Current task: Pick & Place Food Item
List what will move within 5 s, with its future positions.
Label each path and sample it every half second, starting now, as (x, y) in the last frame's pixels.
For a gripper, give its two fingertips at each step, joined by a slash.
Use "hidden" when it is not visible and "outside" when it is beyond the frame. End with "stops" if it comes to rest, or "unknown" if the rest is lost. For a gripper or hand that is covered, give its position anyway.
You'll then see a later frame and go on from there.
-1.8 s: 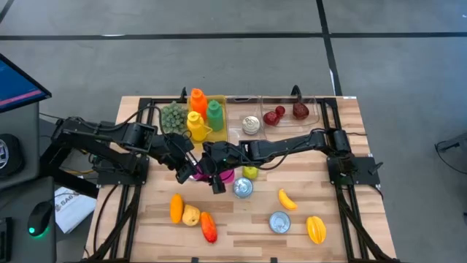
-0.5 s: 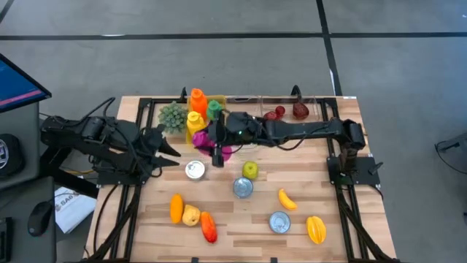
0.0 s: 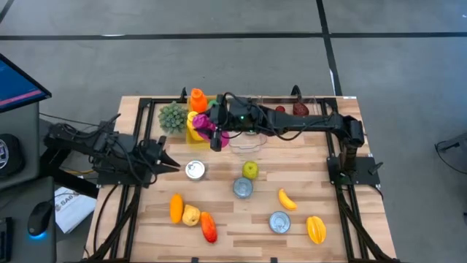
magenta bottle: (211, 129) (209, 126) (208, 125) (207, 122) (203, 119) (208, 121) (222, 124) (227, 129) (223, 127) (220, 126) (214, 128)
robot's right gripper: (195, 128)/(197, 116) (193, 124)/(195, 112) (192, 122)/(195, 110) (193, 117)/(195, 106) (188, 119)/(191, 107) (187, 120)/(191, 109) (213, 123)/(214, 111) (209, 125)/(211, 114) (209, 122)/(212, 112) (210, 119)/(214, 109) (206, 123)/(210, 113)

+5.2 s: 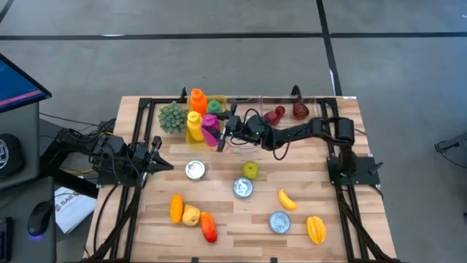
robot's right gripper: (202, 124)/(206, 114) (202, 123)/(206, 113) (202, 123)/(206, 113) (202, 122)/(206, 112) (201, 122)/(206, 112) (201, 123)/(206, 113) (199, 123)/(205, 112) (197, 123)/(204, 109) (212, 118)/(219, 104) (246, 127)/(250, 119) (263, 122)/(264, 122)

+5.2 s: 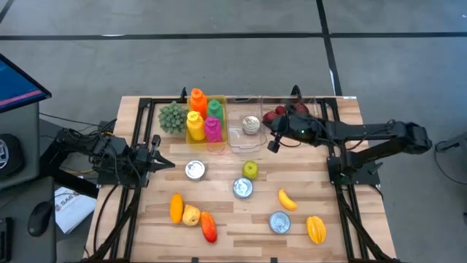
robot's left gripper: (176, 166)/(176, 166) (176, 165)/(176, 166) (176, 165)/(176, 165) (176, 165)/(176, 165) (176, 165)/(176, 165) (176, 165)/(176, 165) (182, 168)/(182, 168) (182, 175)/(182, 175) (182, 177)/(182, 177) (182, 178)/(182, 178) (181, 182)/(181, 182)
robot's right gripper: (261, 123)/(261, 122) (256, 129)/(256, 128) (257, 134)/(257, 134) (256, 141)/(256, 141) (255, 148)/(255, 148) (256, 144)/(256, 144) (255, 141)/(255, 141) (253, 126)/(253, 126) (232, 121)/(232, 121) (225, 129)/(225, 129) (232, 141)/(232, 141)

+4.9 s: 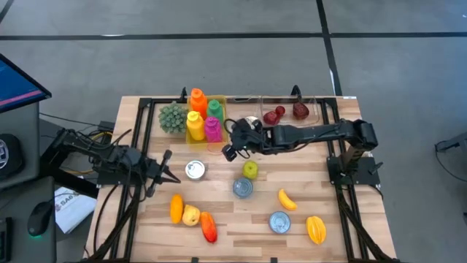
green apple: (250, 170) (250, 170) (250, 170) (250, 170) (250, 171) (251, 171) (252, 172) (253, 180) (255, 185) stops
robot's right gripper: (230, 137)/(230, 137) (242, 153)/(244, 152) (238, 158)/(249, 151) (240, 161)/(254, 152) (242, 164)/(257, 158) (242, 166)/(256, 161) (241, 167)/(255, 162) (238, 170)/(252, 165) (237, 175)/(250, 168) (238, 168)/(249, 159) (241, 168)/(252, 158)

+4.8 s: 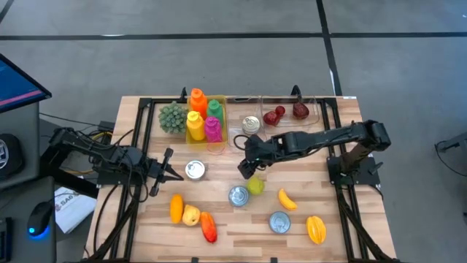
robot's right gripper: (241, 167)/(251, 157) (242, 169)/(252, 159) (242, 168)/(252, 158) (242, 169)/(252, 159) (241, 169)/(251, 159) (237, 168)/(247, 159) (240, 177)/(251, 162) (244, 176)/(257, 161) (241, 176)/(253, 162) (240, 180)/(252, 166) (243, 187)/(254, 172)

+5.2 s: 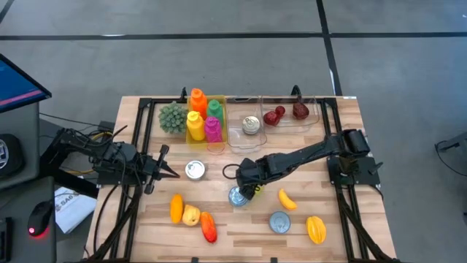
green apple: (255, 186) (260, 190) (261, 191) (263, 193) (266, 197) (268, 189) (276, 161) (283, 137) hidden hidden hidden
robot's right gripper: (245, 187)/(256, 173) (251, 194)/(261, 179) (253, 195)/(261, 183) (255, 194)/(262, 183) (260, 200)/(266, 188) (260, 192)/(267, 181) (264, 164)/(273, 153) (276, 123)/(288, 115) (281, 110)/(294, 104) (282, 108)/(295, 102) (277, 107)/(290, 100)

